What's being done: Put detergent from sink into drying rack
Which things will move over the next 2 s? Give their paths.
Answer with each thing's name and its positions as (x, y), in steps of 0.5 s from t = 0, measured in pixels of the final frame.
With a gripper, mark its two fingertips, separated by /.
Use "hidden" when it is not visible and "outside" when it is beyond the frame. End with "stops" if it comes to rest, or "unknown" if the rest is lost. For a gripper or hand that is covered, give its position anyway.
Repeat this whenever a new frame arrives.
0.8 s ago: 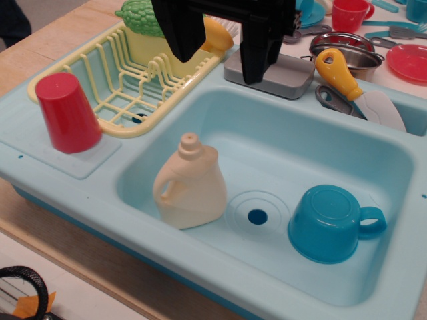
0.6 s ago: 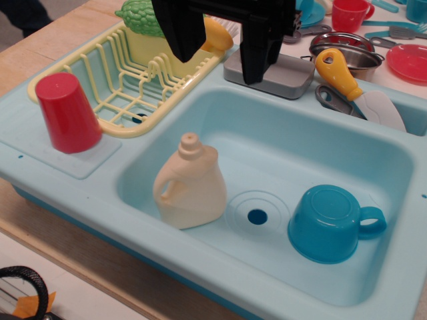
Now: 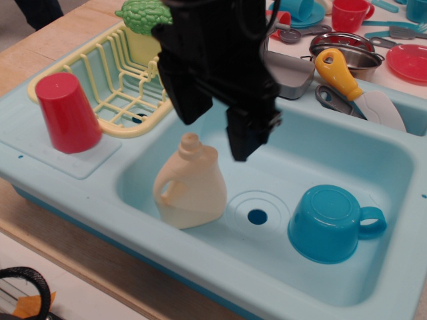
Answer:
cream detergent bottle: (191, 186) (185, 175) (156, 117) (128, 60) (99, 3)
black robot gripper: (188, 124)/(240, 161) (173, 145)/(211, 186) outside outside outside

